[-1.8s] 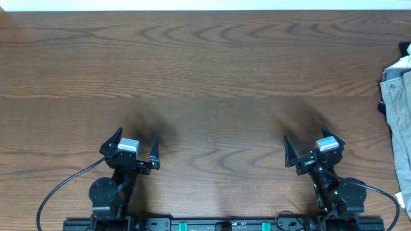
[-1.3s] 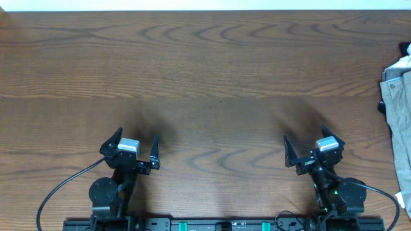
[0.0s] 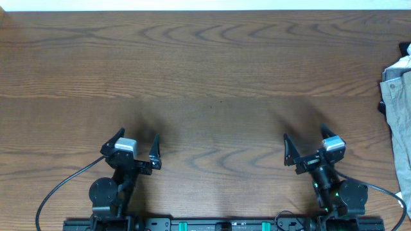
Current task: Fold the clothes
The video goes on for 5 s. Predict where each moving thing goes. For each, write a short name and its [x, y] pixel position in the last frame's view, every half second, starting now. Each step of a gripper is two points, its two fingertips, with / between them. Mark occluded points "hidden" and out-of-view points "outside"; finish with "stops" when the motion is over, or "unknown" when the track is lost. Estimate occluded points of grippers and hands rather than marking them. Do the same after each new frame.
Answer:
khaki shorts: [401, 123] [401, 123] [401, 123] [401, 123] [401, 123] [401, 123] [401, 123] [401, 123] [401, 123] [402, 123] [372, 119]
robot's left gripper: [125, 129]/[158, 135] [128, 131]/[157, 133] [117, 97]/[150, 95] [121, 79]/[153, 81] stops
robot's right gripper: [285, 135]/[318, 126] [284, 127]/[312, 122] [284, 79]/[314, 80] [331, 55]/[363, 66] [387, 71]/outside [393, 74]/outside [381, 83]/[408, 94] [381, 84]/[410, 94] [379, 95]/[405, 102] [394, 97]/[394, 97] [379, 54]/[379, 54]

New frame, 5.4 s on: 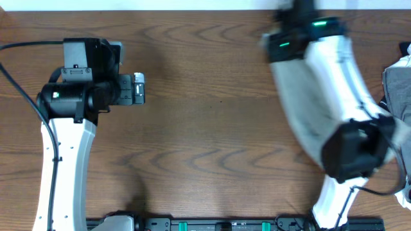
khaki shorts: [331, 112] [286, 111] [258, 109] [253, 110] [244, 117] [238, 126] [240, 125] [245, 119] [234, 103] [225, 90] [227, 87]
robot's left gripper: [107, 83]/[142, 84] [90, 85]/[128, 84] [125, 85]/[157, 85] [148, 91]/[175, 90] [145, 94]/[171, 92] [149, 108]/[174, 105] [171, 112]/[186, 111] [181, 105]/[182, 105] [174, 76]/[175, 76] [188, 61]/[189, 61] [190, 66]/[190, 66]
robot's right gripper: [267, 55]/[267, 55] [200, 90]/[204, 88] [275, 75]/[279, 75] [245, 94]/[245, 94] [213, 120]/[213, 120] [232, 127]/[232, 127] [250, 127]/[250, 127] [251, 113]/[252, 113] [216, 108]/[216, 108] [249, 76]/[251, 76] [260, 91]/[260, 91]

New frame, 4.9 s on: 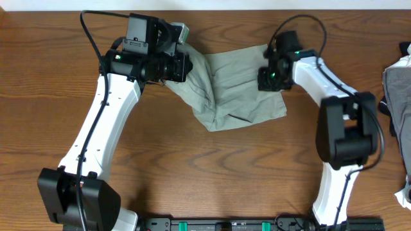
khaki shorts: [227, 87] [225, 87] [207, 91] [193, 75] [208, 77] [216, 80] [223, 81] [227, 79] [195, 62] [129, 62] [122, 74]
robot's left gripper: [191, 65]/[192, 65] [189, 65]/[189, 65] [157, 71]/[157, 71] [149, 52]/[150, 52] [218, 66]/[222, 68] [230, 72]/[249, 78] [181, 69]/[206, 69] [195, 83]/[201, 81] [164, 57]/[164, 57] [112, 98]/[112, 97] [101, 105]/[111, 91]
robot's right gripper: [261, 88]/[261, 88] [223, 121]/[223, 121] [246, 96]/[246, 96] [262, 85]/[262, 85] [266, 88]/[266, 88] [275, 90]/[275, 90] [256, 85]/[256, 85] [250, 93]/[250, 93] [250, 95]/[250, 95] [250, 95]/[250, 95] [254, 87]/[257, 87]

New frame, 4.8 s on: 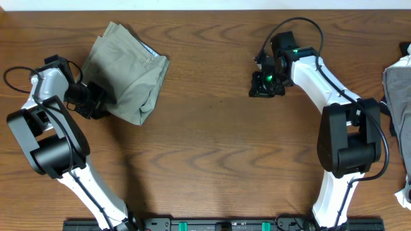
robot's left gripper: [110, 113]/[117, 101] [83, 79]/[102, 71] [68, 75]/[106, 71] [68, 75]/[105, 71] [68, 75]/[105, 71] [68, 75]/[105, 71] [68, 75]/[105, 71] [68, 75]/[105, 71] [68, 75]/[105, 71] [61, 73]/[112, 80] [67, 120]/[120, 127]
robot's right gripper: [250, 94]/[251, 94] [271, 54]/[282, 53] [288, 60]/[325, 51] [306, 66]/[350, 58] [312, 121]/[356, 113] [306, 136]/[347, 128] [290, 133]/[324, 127] stops

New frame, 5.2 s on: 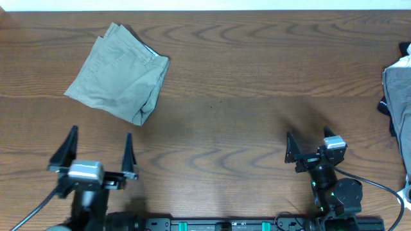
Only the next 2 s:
robot's left gripper: [80, 125]/[129, 132] [115, 125]/[151, 132] [122, 127]/[156, 134] stops

